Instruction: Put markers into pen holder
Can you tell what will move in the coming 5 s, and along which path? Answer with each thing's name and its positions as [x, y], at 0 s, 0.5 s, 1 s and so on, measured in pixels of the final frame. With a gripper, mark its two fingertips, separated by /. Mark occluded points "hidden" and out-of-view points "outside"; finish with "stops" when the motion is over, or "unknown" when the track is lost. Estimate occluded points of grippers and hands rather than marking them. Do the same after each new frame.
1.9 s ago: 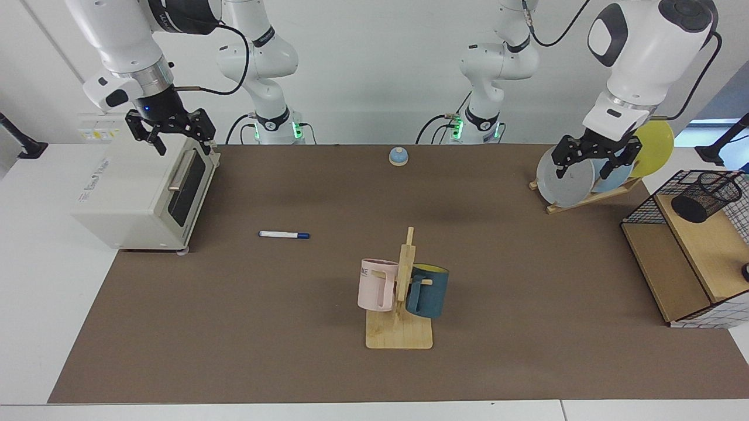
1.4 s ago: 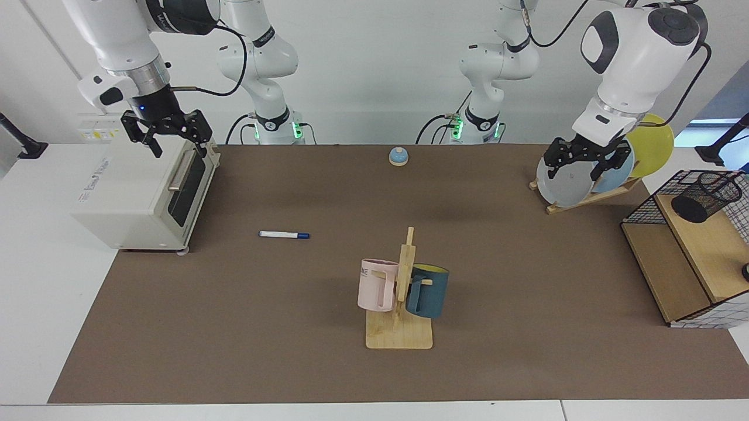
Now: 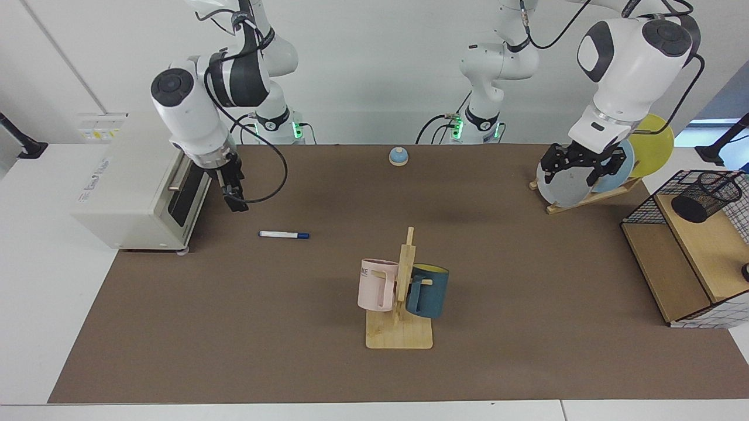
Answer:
white marker with blue cap: [284, 235] [284, 235] [284, 235] [284, 234] [288, 221] [314, 192] [364, 168] [418, 158] [434, 152] stops
left gripper: [232, 201]/[240, 210] [243, 232]/[251, 242] [254, 237]/[259, 248] [260, 234]/[262, 243] [265, 225]/[267, 232] [291, 197]/[293, 204] [339, 173]/[341, 180] [393, 162]/[394, 169] [408, 157]/[411, 164] stops
right gripper: [547, 182]/[591, 186] [541, 190]/[584, 194] [540, 193]/[582, 196] [539, 193]/[581, 196] [537, 190]/[579, 196] [529, 181]/[571, 194] [513, 168]/[550, 189] [492, 157]/[516, 183] [472, 151]/[480, 178] [467, 141]/[470, 165] [456, 144]/[456, 161]

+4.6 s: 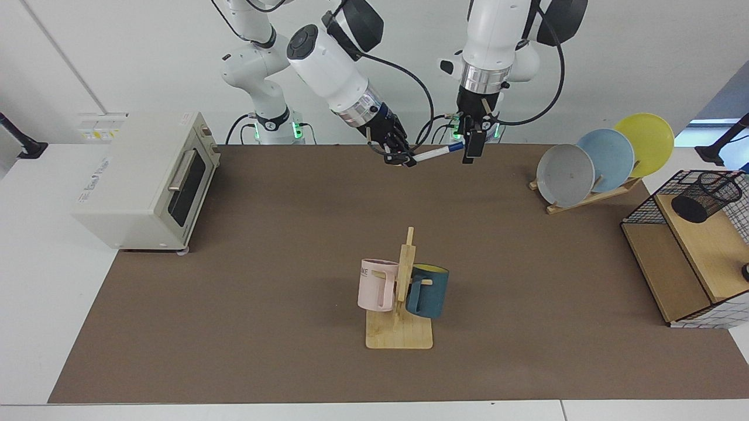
white marker with blue cap: [434, 152] [434, 152] [434, 153] [463, 163] [531, 175] [617, 178] [693, 167] [739, 167] [742, 170] [740, 173] [728, 183]
left gripper: [408, 157]/[411, 164] [408, 157]/[411, 165] [405, 157]/[409, 168] [389, 168]/[395, 179] [335, 172]/[346, 187] [260, 177]/[283, 193] [194, 189]/[237, 197] [170, 192]/[217, 193] [165, 190]/[212, 190] [163, 185]/[210, 184] [166, 177]/[212, 175]
right gripper: [465, 140]/[467, 164] [455, 145]/[454, 160] [451, 146]/[449, 159] [480, 154]/[481, 165] [548, 163]/[552, 172] [632, 163]/[639, 170] [710, 152]/[717, 159] outside outside outside outside

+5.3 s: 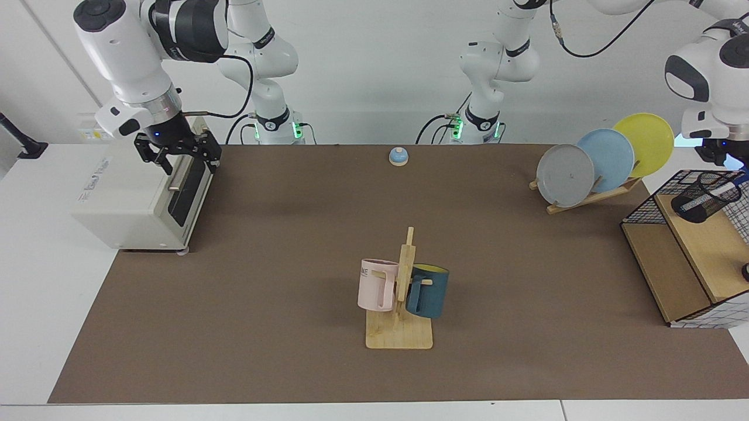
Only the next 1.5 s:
right gripper: [719, 165]/[748, 172] [647, 192]/[700, 210] [580, 206]/[627, 219] [566, 189]/[612, 195]

